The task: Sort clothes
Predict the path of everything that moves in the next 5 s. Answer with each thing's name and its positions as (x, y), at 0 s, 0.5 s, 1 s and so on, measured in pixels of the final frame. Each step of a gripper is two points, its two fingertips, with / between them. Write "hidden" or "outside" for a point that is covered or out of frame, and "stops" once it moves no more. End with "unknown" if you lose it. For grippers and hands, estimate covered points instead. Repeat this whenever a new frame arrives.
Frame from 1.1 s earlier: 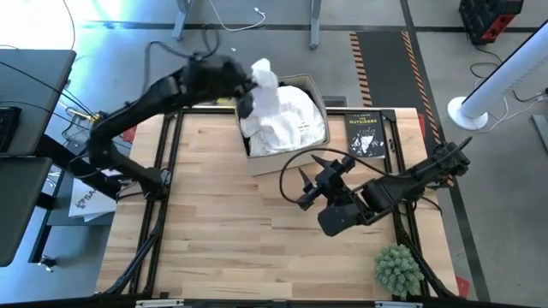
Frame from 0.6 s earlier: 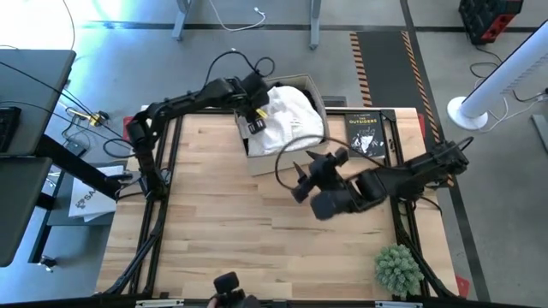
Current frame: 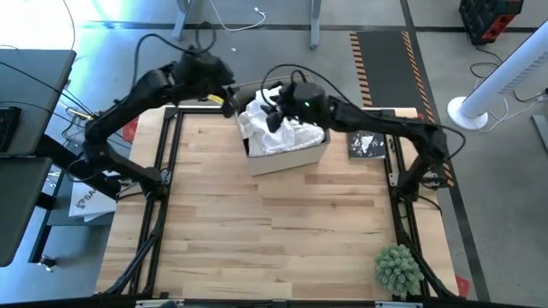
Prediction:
robot's left gripper: (234, 82)/(238, 89) (230, 95)/(234, 102) (222, 110)/(226, 118) (199, 131)/(201, 137) (219, 150)/(220, 157) (217, 155)/(218, 162) (211, 157)/(212, 164) stops
robot's right gripper: (262, 108)/(270, 99) (267, 117)/(275, 114) (276, 104)/(283, 97) (312, 175)/(310, 160) (335, 174)/(333, 163) (343, 181)/(340, 171) (342, 179)/(340, 169) (340, 176)/(341, 167) (340, 175)/(341, 167) (344, 173)/(344, 164) (345, 174)/(344, 165)

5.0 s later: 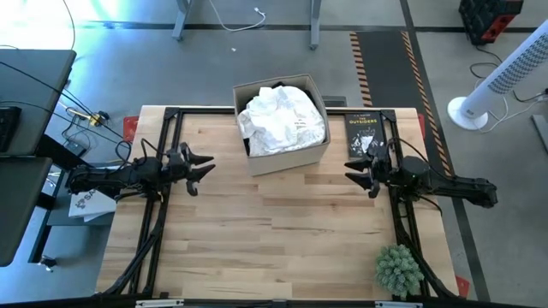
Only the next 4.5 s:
robot's left gripper: (213, 158)/(215, 165) (214, 161)/(215, 168) (214, 161)/(215, 168) (214, 161)/(215, 168) (214, 165)/(215, 172) (215, 170)/(215, 178) stops

